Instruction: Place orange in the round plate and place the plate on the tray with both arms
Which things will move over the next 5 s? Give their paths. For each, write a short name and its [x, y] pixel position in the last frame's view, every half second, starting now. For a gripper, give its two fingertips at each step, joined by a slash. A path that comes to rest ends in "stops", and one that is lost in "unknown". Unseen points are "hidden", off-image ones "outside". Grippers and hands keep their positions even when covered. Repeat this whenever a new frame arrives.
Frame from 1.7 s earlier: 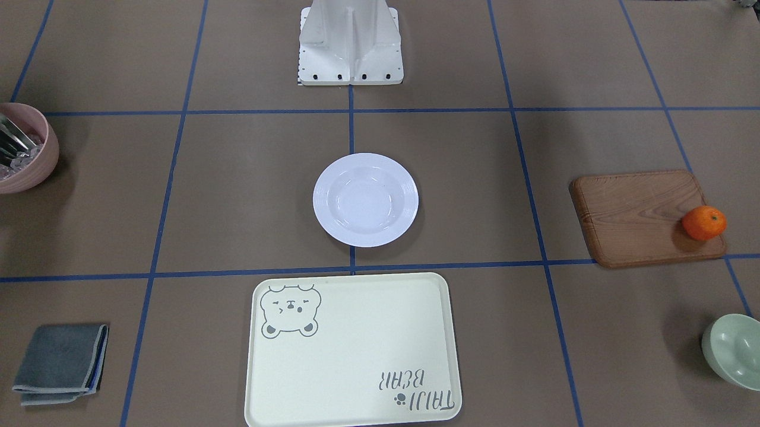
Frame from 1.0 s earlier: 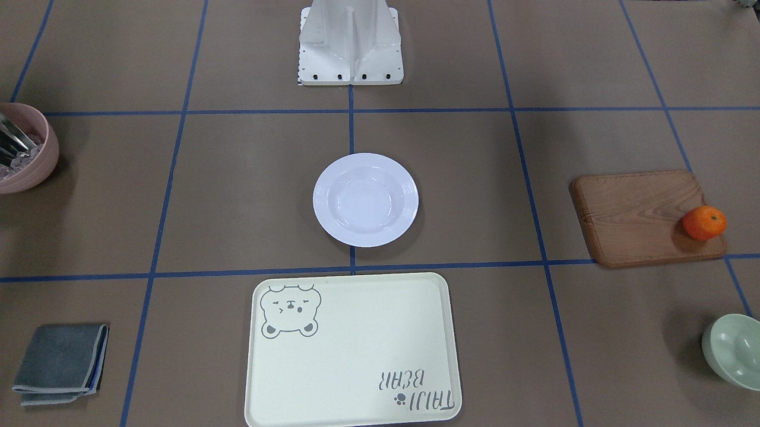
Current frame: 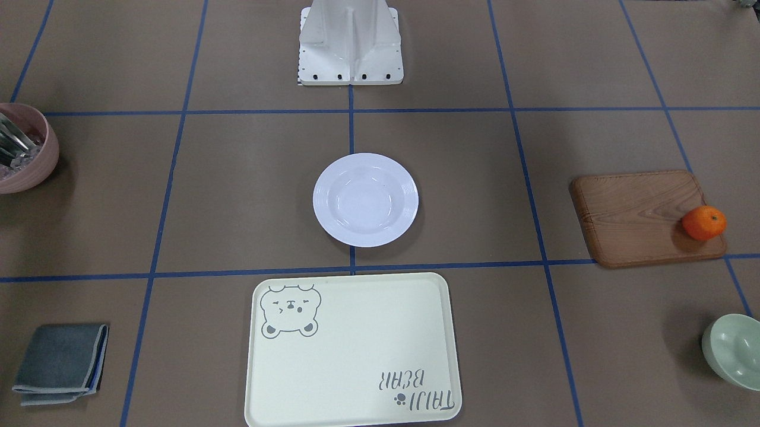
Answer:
orange: [704, 223] [704, 223] [704, 223] [703, 223] [702, 224] [701, 224] [693, 225] [630, 222] [510, 212] [412, 204] [397, 201]
robot's left gripper: outside outside outside/[735, 211] [744, 227]/[700, 220] [725, 226]/[684, 219] [716, 227]/[679, 219] [705, 231]/[672, 222] [663, 233]/[627, 226] [511, 224]/[475, 222] [420, 204]/[386, 204] [392, 200]/[360, 202]
robot's right gripper: outside [19, 212]/outside [118, 194]/[66, 215] [129, 188]/[78, 209] stops

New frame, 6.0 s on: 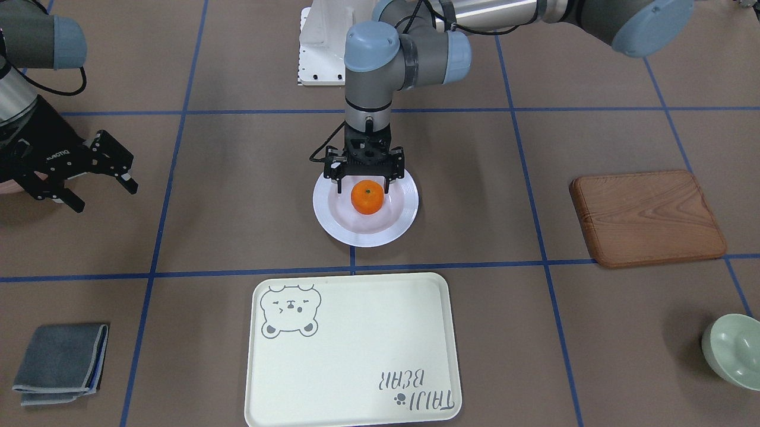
orange: [367, 197] [367, 197] [367, 197] [367, 197] [367, 197] [367, 197] [367, 197] [367, 197] [367, 197] [374, 201] [381, 208]
robot's left gripper: [386, 193]/[344, 192] [488, 204]/[439, 204] [662, 225]/[607, 220] outside/[751, 190] outside outside outside outside stops
robot's right gripper: [135, 191]/[86, 208] [162, 188]/[122, 196] [185, 179]/[156, 183] [226, 180]/[200, 180] [256, 172]/[234, 168] [310, 164]/[290, 162] [333, 159]/[319, 157] [344, 158]/[331, 156] [350, 171]/[336, 168] [351, 182]/[341, 180] [348, 187]/[343, 186]

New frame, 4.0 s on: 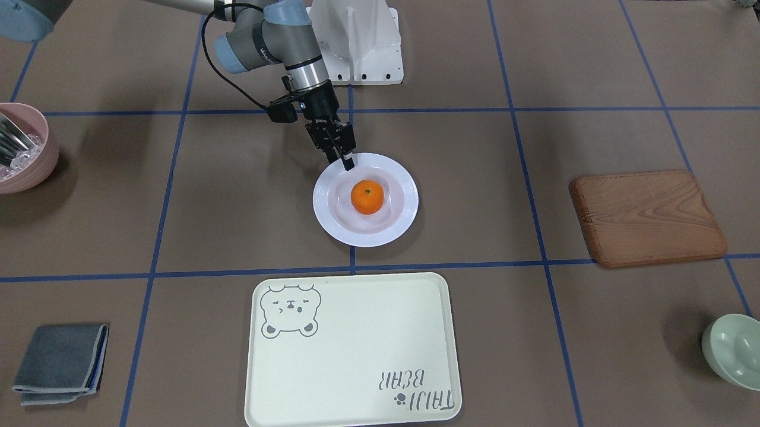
orange: [367, 197] [373, 201] [380, 208] [389, 220] [384, 261] [370, 320] [361, 370] [364, 394] [367, 385] stops
white round plate: [366, 199] [371, 204] [375, 209] [378, 212] [371, 247] [358, 304] [350, 350] [355, 371] [359, 366] stops
robot's right gripper: [350, 170]/[336, 168] [351, 181]/[340, 179] [348, 187]/[343, 186] [349, 187]/[347, 187] [350, 188]/[349, 188] [332, 241]/[331, 241] [324, 316]/[324, 315] [338, 333]/[337, 332] [343, 306]/[336, 299] [335, 306]/[302, 291] [222, 316]/[167, 310]

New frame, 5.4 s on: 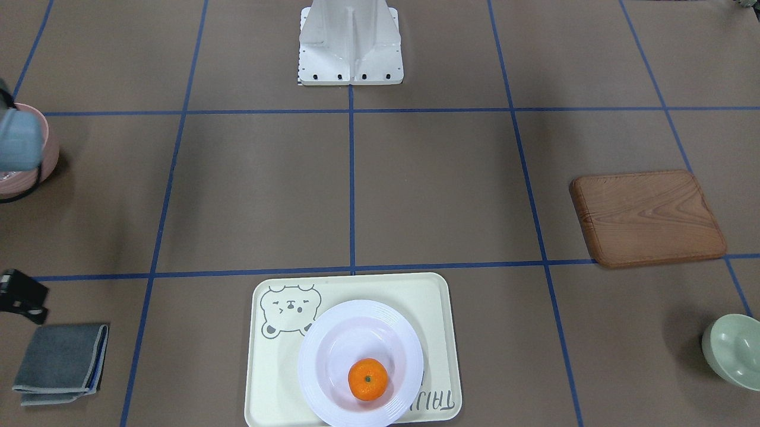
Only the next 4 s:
robot's right gripper: [45, 318]/outside outside outside outside stops

